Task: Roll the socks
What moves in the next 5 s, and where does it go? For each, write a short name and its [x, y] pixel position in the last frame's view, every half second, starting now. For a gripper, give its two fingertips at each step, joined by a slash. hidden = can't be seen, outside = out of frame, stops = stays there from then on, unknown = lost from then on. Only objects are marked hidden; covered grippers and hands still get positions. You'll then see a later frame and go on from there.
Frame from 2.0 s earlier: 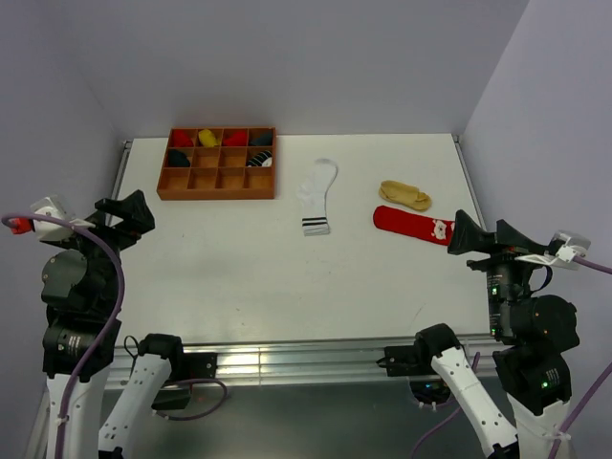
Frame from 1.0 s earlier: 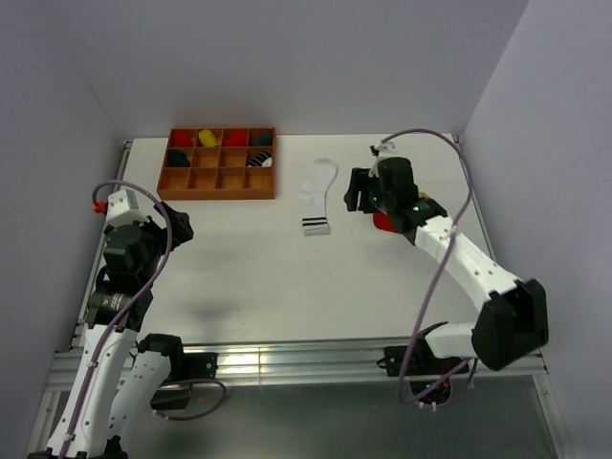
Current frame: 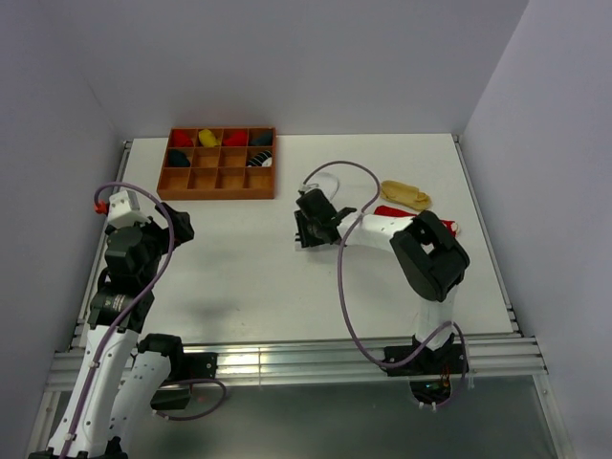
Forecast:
white sock with black stripes: [315, 210] [297, 240] [301, 238] [306, 235] [307, 236] [307, 236] [307, 236] [307, 236] [304, 239] [300, 242] [300, 242]
robot's left gripper: [153, 227]/[185, 213] [155, 227]/[187, 213] [155, 226]/[188, 214] [157, 227]/[190, 214] [159, 227]/[191, 215] [159, 227]/[191, 215] [159, 227]/[191, 215] [159, 227]/[191, 215] [164, 228]/[196, 216] [194, 236]/[221, 223] [228, 262]/[252, 249]
robot's right gripper: [303, 242]/[314, 240] [280, 235]/[293, 230] [303, 220]/[315, 218] [322, 223]/[336, 221] [284, 264]/[297, 251] [286, 272]/[295, 261] [288, 278]/[297, 267] [286, 279]/[291, 271] [284, 275]/[284, 275] [269, 275]/[269, 275] [269, 280]/[269, 280]

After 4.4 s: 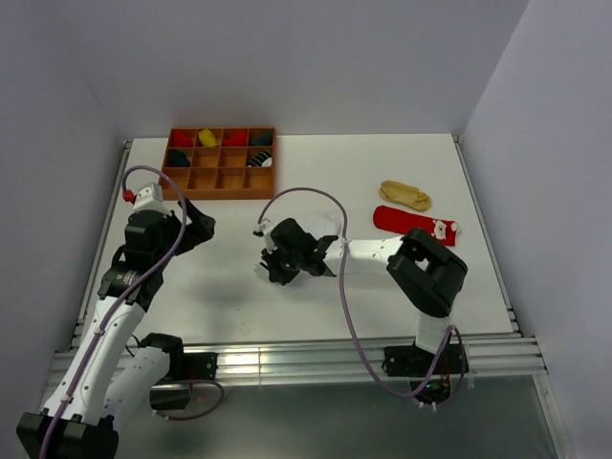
robot's left gripper: [184, 233]/[213, 219] [225, 259]/[250, 246] [235, 272]/[248, 263] [242, 279]/[250, 274] [247, 274]/[257, 268] [250, 270]/[259, 264] [254, 266]/[258, 263] [239, 274]/[251, 266] [242, 279]/[252, 273] [249, 272]/[258, 266] [254, 268]/[258, 266]

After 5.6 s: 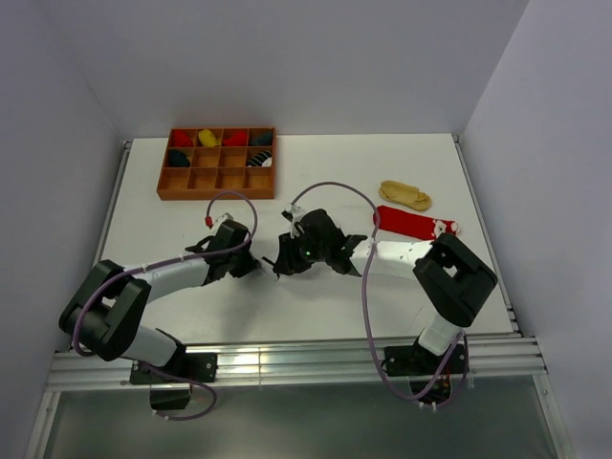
robot's left gripper: [256, 266]/[258, 264] [256, 266]/[258, 264] [256, 266]/[258, 264] [256, 266]/[259, 264] [256, 266]/[259, 264] [256, 266]/[259, 265] [256, 266]/[259, 265] [246, 271]/[259, 263] [245, 272]/[258, 263] [255, 268]/[265, 260] [261, 263]/[265, 260]
robot's right gripper: [274, 269]/[280, 266] [270, 278]/[272, 276] [273, 276]/[277, 274] [270, 276]/[278, 269] [271, 281]/[279, 273] [271, 280]/[279, 272] [272, 277]/[275, 274] [279, 270]/[279, 270] stops

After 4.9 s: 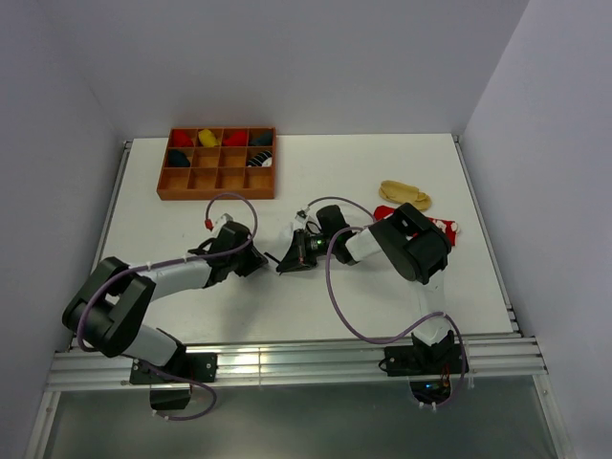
robot's left gripper: [260, 264]/[266, 260] [262, 262]/[265, 260] [262, 262]/[265, 260] [262, 262]/[265, 260] [263, 262]/[265, 260] [263, 262]/[265, 260] [263, 262]/[265, 260] [263, 262]/[265, 260] [250, 268]/[265, 259] [246, 270]/[259, 260] [254, 272]/[264, 263]

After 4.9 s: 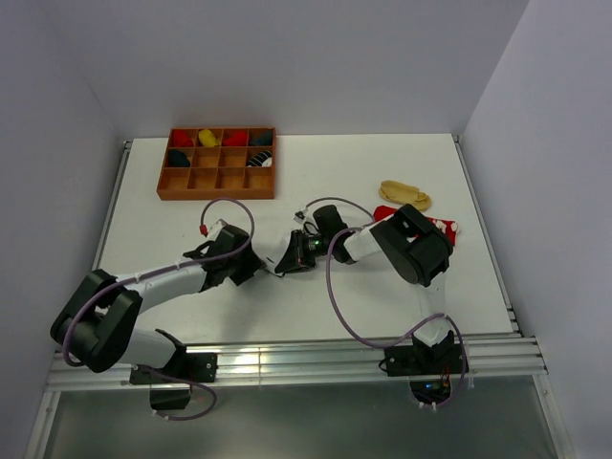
robot's left gripper: [252, 273]/[264, 264] [262, 266]/[268, 261] [270, 263]/[274, 260] [270, 263]/[274, 260] [270, 263]/[275, 260] [270, 264]/[275, 261] [271, 265]/[275, 262] [267, 261]/[272, 258] [263, 265]/[273, 259] [256, 267]/[271, 257] [258, 269]/[273, 259]
robot's right gripper: [276, 272]/[277, 272] [277, 272]/[278, 272] [282, 269]/[289, 268] [284, 261]/[287, 260] [280, 269]/[282, 268] [283, 270]/[287, 267] [283, 271]/[289, 267] [283, 268]/[286, 266] stops

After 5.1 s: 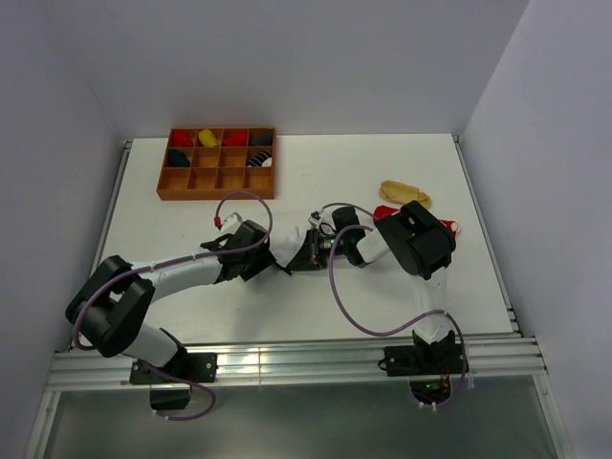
robot's left gripper: [258, 269]/[273, 259] [263, 264]/[278, 254] [269, 263]/[278, 257] [276, 260]/[279, 258] [275, 261]/[278, 260] [277, 262]/[279, 261] [276, 262]/[279, 261] [268, 261]/[274, 259] [253, 256]/[269, 245] [260, 264]/[275, 254] [264, 269]/[277, 259]

